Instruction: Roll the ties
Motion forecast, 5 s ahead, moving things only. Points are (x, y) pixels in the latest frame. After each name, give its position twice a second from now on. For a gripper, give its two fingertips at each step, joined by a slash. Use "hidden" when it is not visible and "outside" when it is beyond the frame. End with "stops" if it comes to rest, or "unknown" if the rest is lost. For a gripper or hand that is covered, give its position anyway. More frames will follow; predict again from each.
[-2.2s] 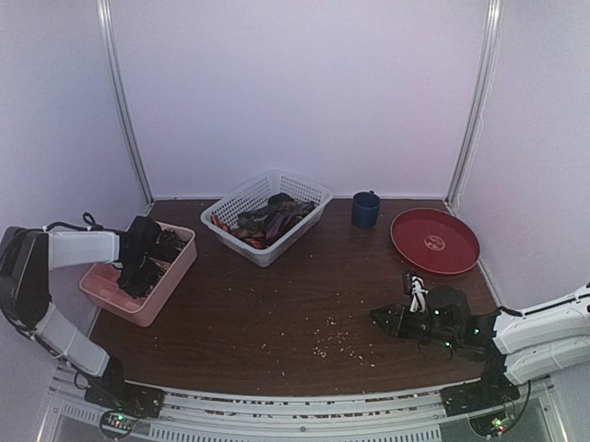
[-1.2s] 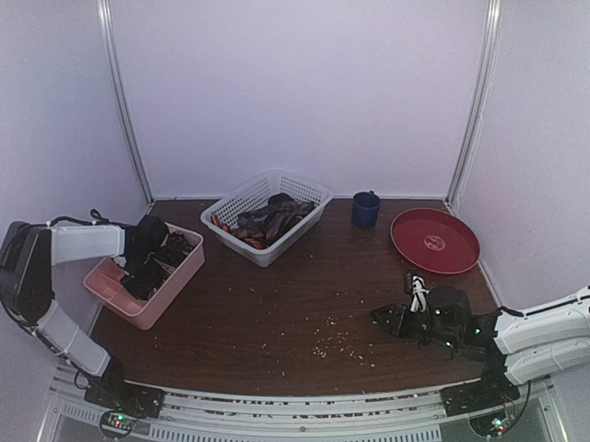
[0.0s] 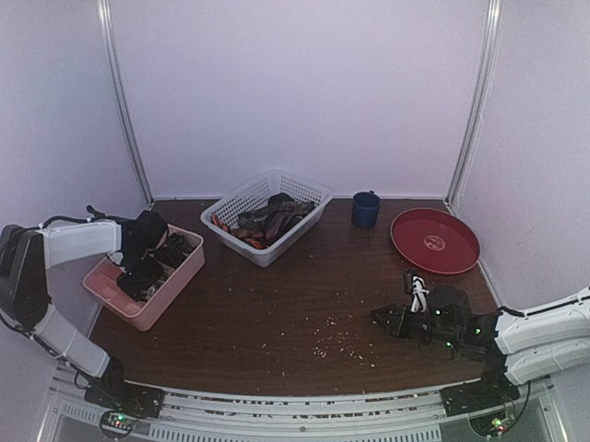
left gripper: (136, 296)/(153, 281) (135, 296)/(153, 280) (135, 298)/(152, 281) (134, 300)/(151, 284) (132, 300)/(149, 284) (131, 300)/(146, 285) (128, 302)/(144, 287) (125, 299)/(141, 284) (122, 297)/(138, 282) (123, 305)/(139, 290) (123, 305)/(139, 291)

